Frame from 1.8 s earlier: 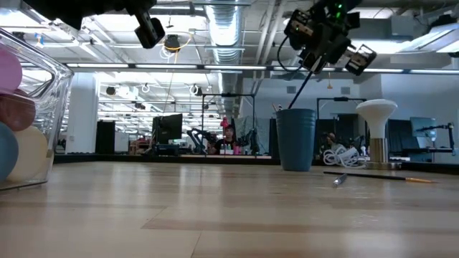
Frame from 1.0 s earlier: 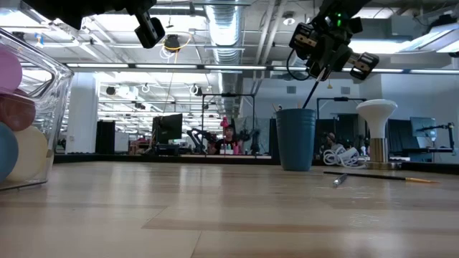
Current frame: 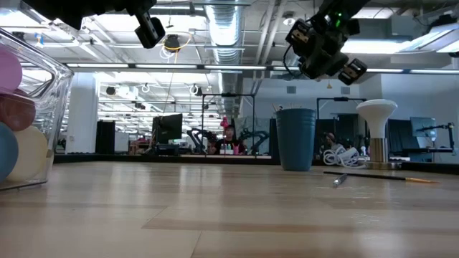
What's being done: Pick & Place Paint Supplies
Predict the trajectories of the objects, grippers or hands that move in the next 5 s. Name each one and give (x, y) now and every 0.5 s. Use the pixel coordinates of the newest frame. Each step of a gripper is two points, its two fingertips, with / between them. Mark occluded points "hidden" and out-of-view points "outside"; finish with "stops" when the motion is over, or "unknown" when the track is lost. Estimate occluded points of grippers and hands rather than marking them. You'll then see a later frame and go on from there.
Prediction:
robot's left gripper: outside outside outside outside outside (193, 2)/(193, 2) (193, 1)/(193, 1) (196, 6)/(196, 6) outside stops
robot's right gripper: (309, 69)/(317, 75) (311, 51)/(317, 58) (324, 1)/(331, 11) outside (308, 22)/(315, 32) outside/(347, 2) (398, 1)/(412, 19) (327, 89)/(349, 106) (290, 79)/(305, 86) (330, 60)/(317, 68) (339, 130)/(327, 130)

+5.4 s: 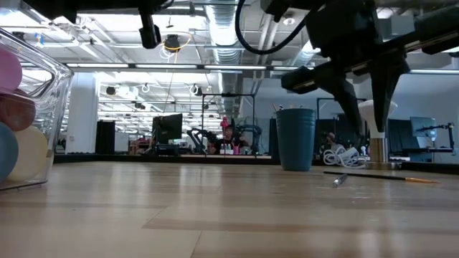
dark paintbrush with silver ferrule: (341, 180) (341, 180) (341, 180) (341, 180) (341, 180) (341, 180) (341, 180) (341, 180) (341, 180) (349, 180) (356, 180)
robot's right gripper: (376, 132)/(359, 134) (325, 127)/(310, 129) (347, 156)/(331, 157) (348, 160)/(331, 160) (331, 155)/(314, 155) (341, 175)/(326, 174) (335, 174)/(320, 173) (335, 177)/(320, 176) (345, 187)/(329, 185) (348, 189)/(336, 187) (345, 189)/(342, 189)

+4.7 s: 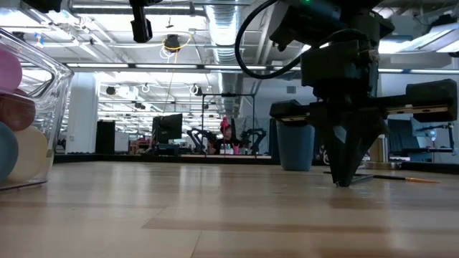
dark paintbrush with silver ferrule: (354, 180) (356, 180) (339, 171) (279, 127) (233, 63) (244, 41) (258, 44) (284, 59) (292, 73) (290, 93) (289, 106)
robot's right gripper: (345, 189)/(341, 188) (344, 189)/(343, 189) (311, 167)/(311, 167) (250, 111)/(250, 111) (208, 37)/(208, 37) (231, 19)/(231, 19) (239, 17)/(239, 17) (274, 36)/(274, 36) (291, 48)/(291, 48) (287, 67)/(287, 67) (285, 85)/(285, 85)

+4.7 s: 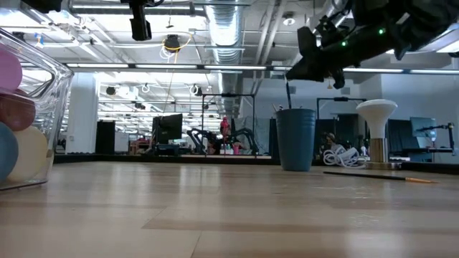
dark paintbrush with silver ferrule: (289, 102) (289, 108) (290, 113) (292, 128) (292, 136) stops
robot's left gripper: outside outside outside outside outside outside (357, 75)/(357, 75) (401, 134)/(401, 134) (379, 169)/(379, 169) (400, 177)/(400, 177) (417, 132)/(417, 132)
robot's right gripper: (286, 74)/(286, 74) (285, 86)/(285, 86) (285, 86)/(285, 86) (284, 85)/(286, 87) (281, 56)/(287, 64) outside/(312, 3) outside outside stops

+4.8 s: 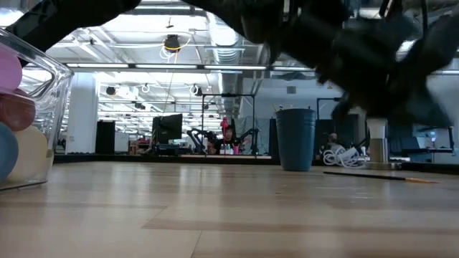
black paintbrush with orange bristles: (381, 177) (363, 177) (345, 177) (328, 177) (322, 176) (321, 175) (319, 174) stops
robot's left gripper: (440, 141)/(440, 141) (405, 156)/(405, 156) (414, 181)/(414, 181) (401, 190)/(401, 190) (309, 183)/(309, 183) (241, 147)/(241, 147) (208, 66)/(208, 66) (198, 59)/(198, 59) (196, 50)/(196, 50) stops
robot's right gripper: outside outside outside outside outside outside (331, 31)/(327, 39) (301, 113)/(295, 119) (279, 150)/(277, 152) (286, 158)/(283, 159) (278, 154)/(278, 157)

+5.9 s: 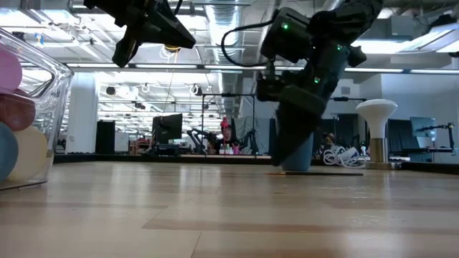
robot's right gripper: (273, 165)/(275, 166) (263, 163)/(267, 164) (270, 167)/(273, 168) (271, 167)/(275, 169) (276, 172)/(279, 174) (282, 173)/(285, 176) (288, 176)/(286, 177) (280, 174)/(277, 174) (276, 185)/(273, 184) (279, 189)/(276, 187) (283, 189)/(282, 189)

